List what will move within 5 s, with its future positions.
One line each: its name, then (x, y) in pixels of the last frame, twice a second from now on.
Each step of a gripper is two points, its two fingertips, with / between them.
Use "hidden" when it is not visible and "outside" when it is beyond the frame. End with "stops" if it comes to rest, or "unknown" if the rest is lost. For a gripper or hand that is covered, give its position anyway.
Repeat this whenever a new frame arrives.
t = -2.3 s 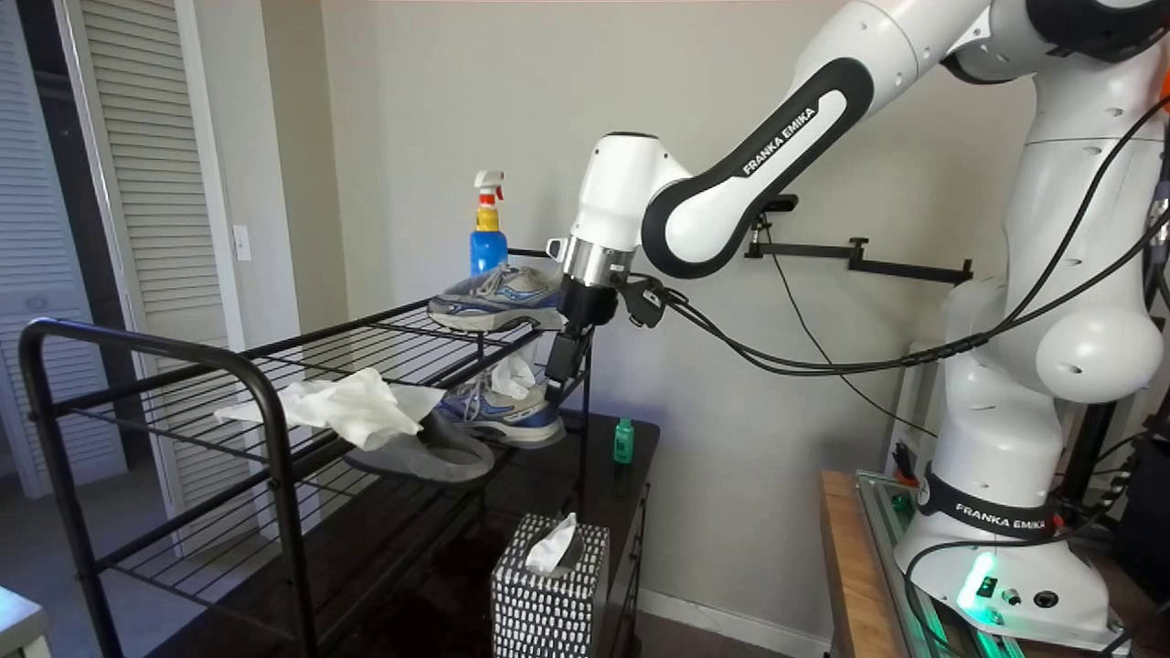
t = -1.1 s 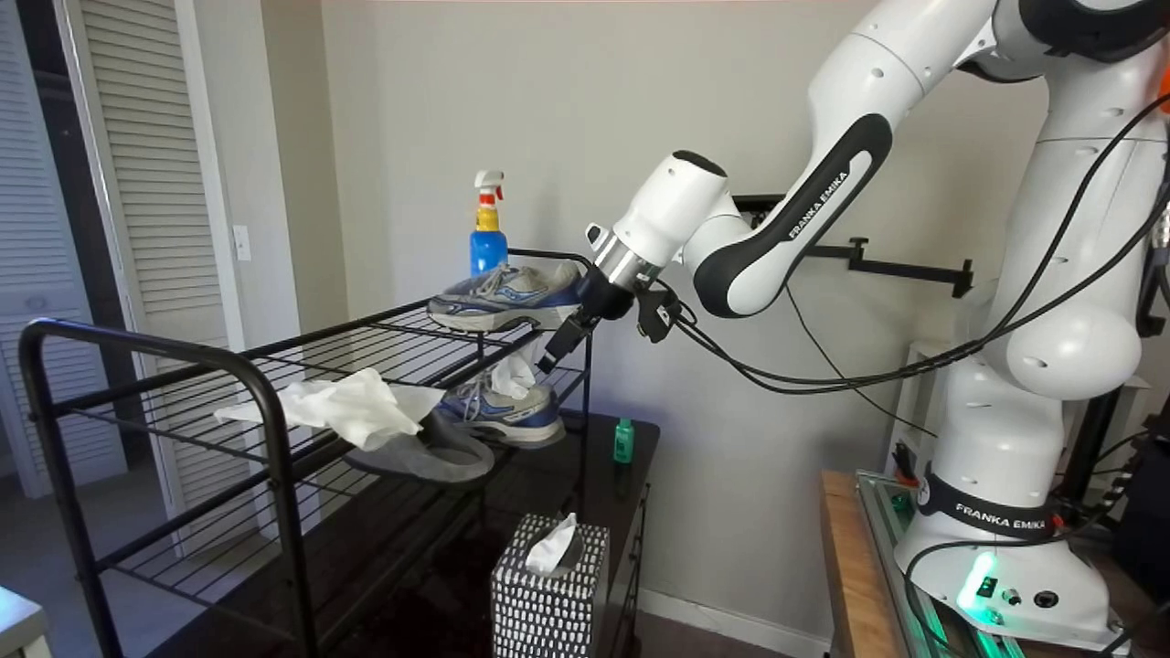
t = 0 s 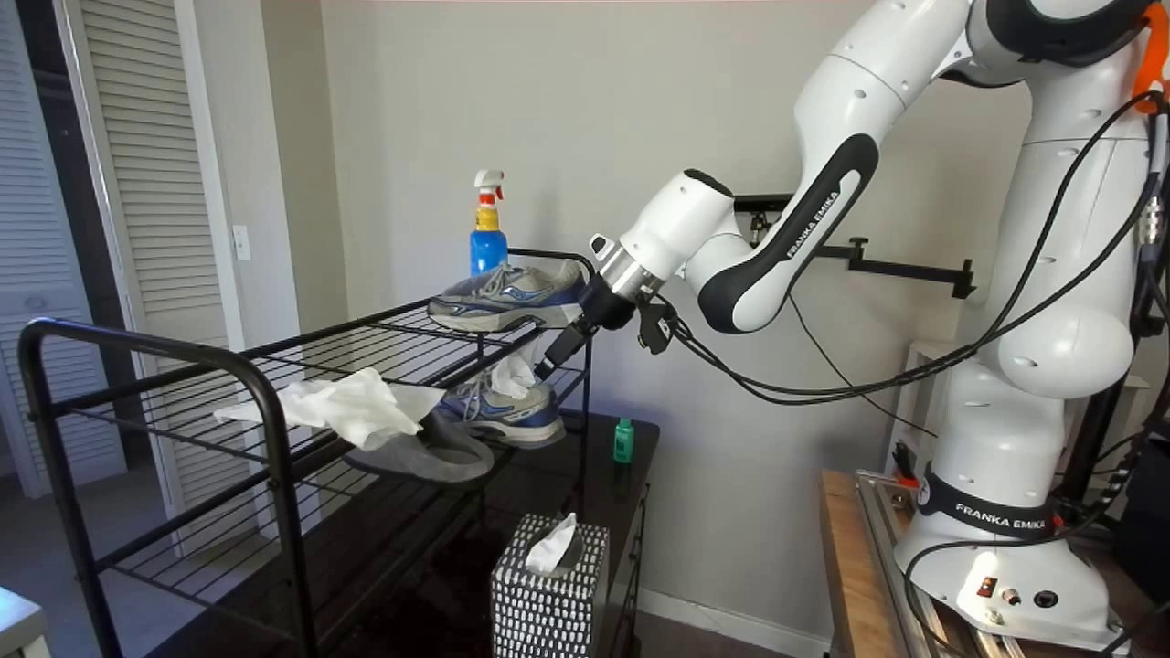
gripper: (559, 359)/(539, 376) (556, 369)/(536, 388) (551, 347)/(529, 363) (551, 362)/(531, 382) (543, 357)/(524, 380) (541, 373)/(524, 397) (540, 363)/(519, 385) (541, 349)/(516, 364) (545, 361)/(519, 375) (546, 381)/(521, 398) (539, 380)/(512, 400)

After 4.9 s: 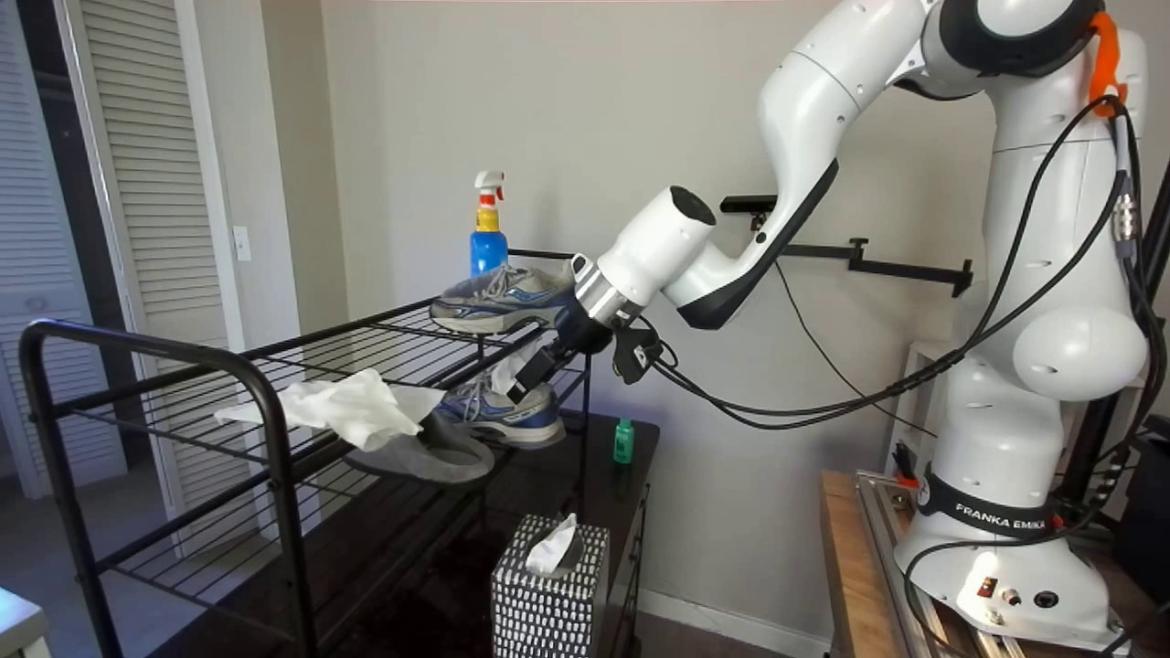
gripper: (539, 380)/(513, 399) (539, 386)/(506, 412) (543, 394)/(504, 421) (541, 390)/(499, 411) (528, 386)/(503, 396) (516, 390)/(513, 391) (513, 391)/(513, 391) (508, 377)/(508, 377) (514, 378)/(514, 378) (520, 368)/(520, 368) (540, 376)/(540, 376)

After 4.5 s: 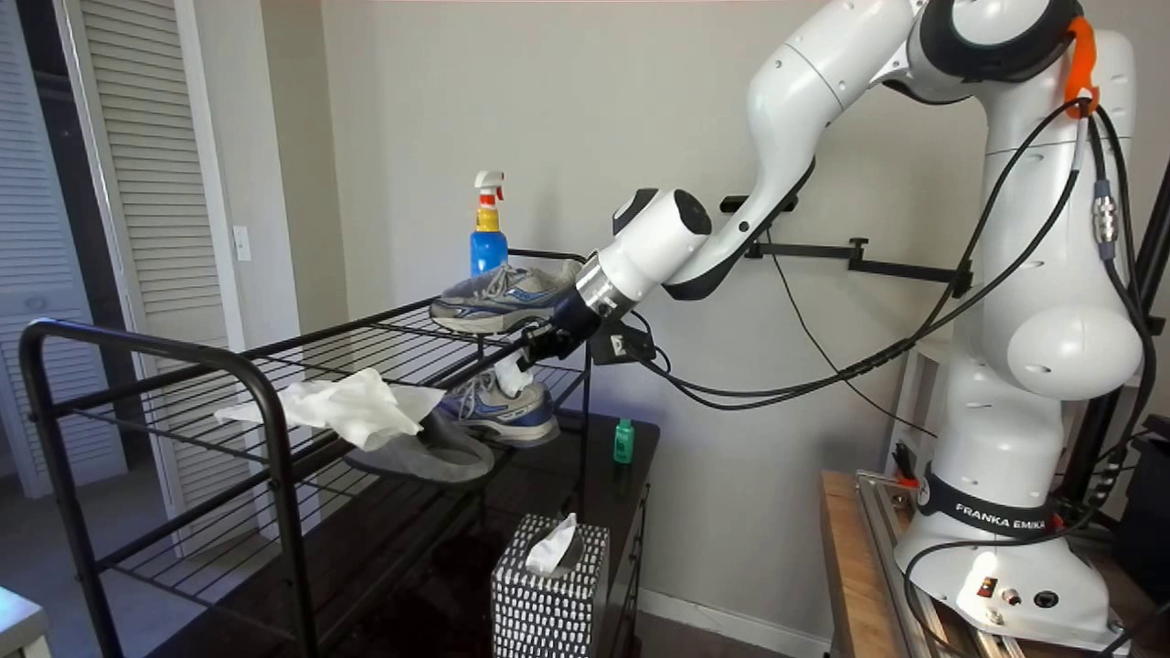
gripper: (520, 368)/(520, 368) (543, 378)/(543, 378) (551, 375)/(549, 375) (553, 367)/(535, 370) (568, 362)/(544, 372) (563, 345)/(539, 354) (558, 359)/(532, 374) (551, 364)/(522, 382) (547, 384)/(514, 405) (550, 393)/(513, 417) (553, 379)/(515, 402)

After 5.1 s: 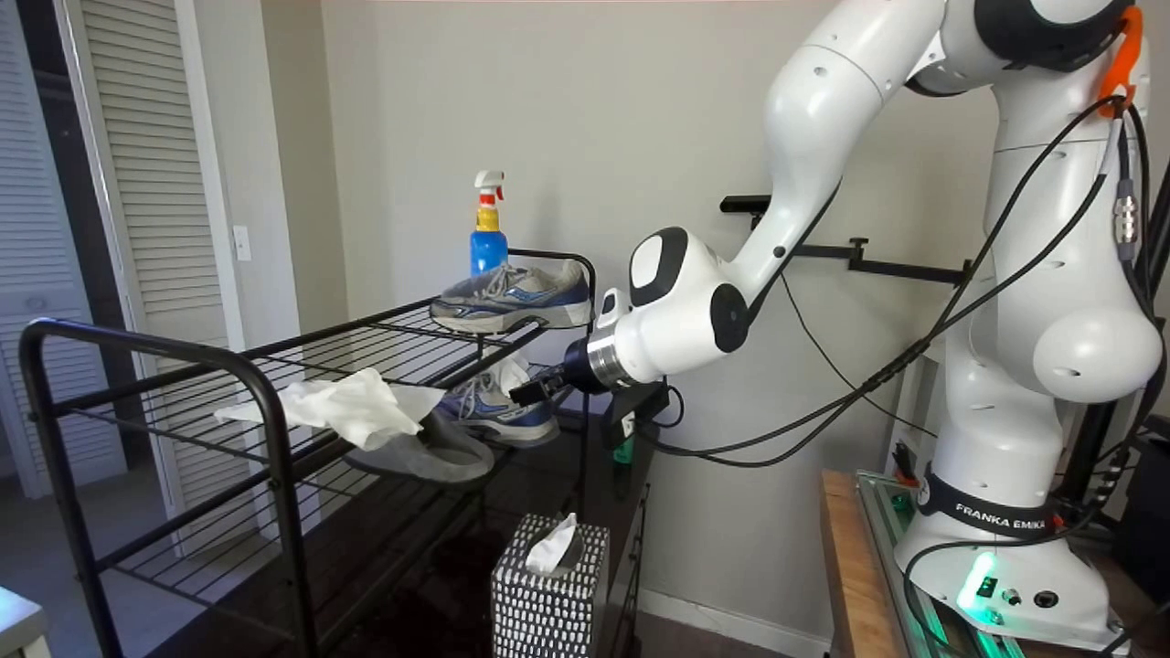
white tissue: (510, 378) (510, 380) (510, 380) (510, 380) (515, 374) (528, 347) (535, 307) (530, 294) (531, 283) stops
gripper: (551, 375)/(513, 397) (536, 361)/(503, 376) (513, 367)/(501, 371) (505, 377)/(504, 377) (514, 367)/(514, 367) (530, 314)/(530, 314) (549, 263)/(549, 263) (524, 247)/(523, 247) (533, 260)/(533, 260) (533, 272)/(532, 272) (543, 261)/(543, 262)

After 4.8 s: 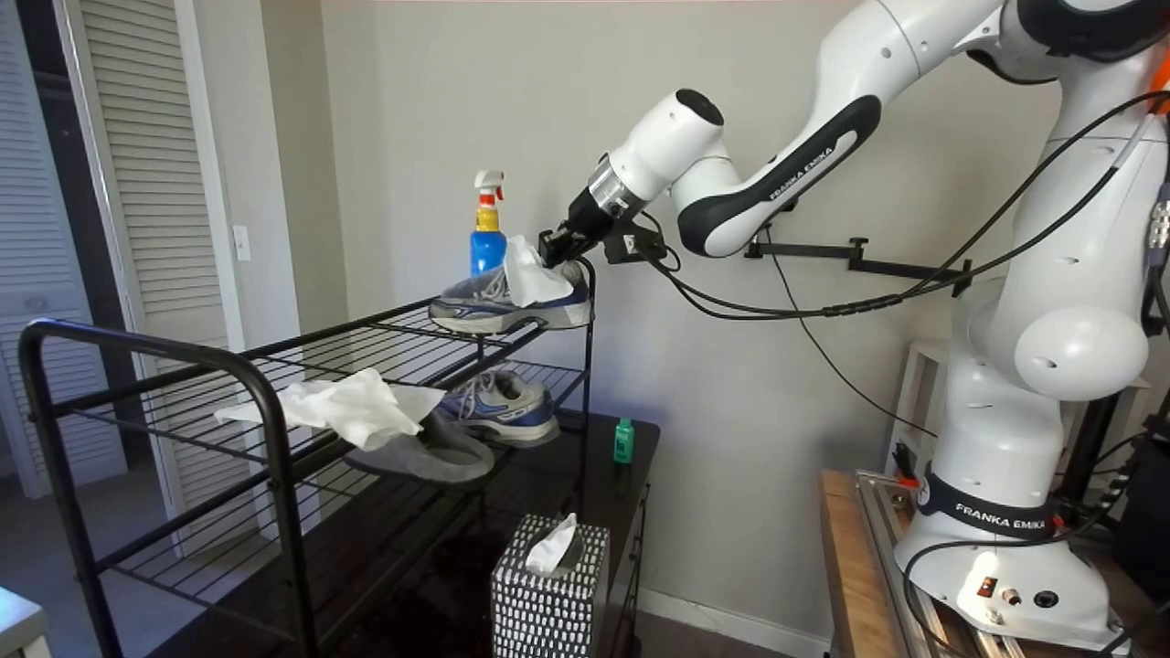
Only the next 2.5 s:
white tissue: (534, 276) (538, 284) (543, 292) (547, 301) (533, 301) (502, 297)
gripper: (538, 271)/(537, 271) (558, 248)/(557, 248) (564, 259)/(563, 259) (558, 296)/(558, 296) (547, 291)/(537, 295) (526, 283)/(500, 292)

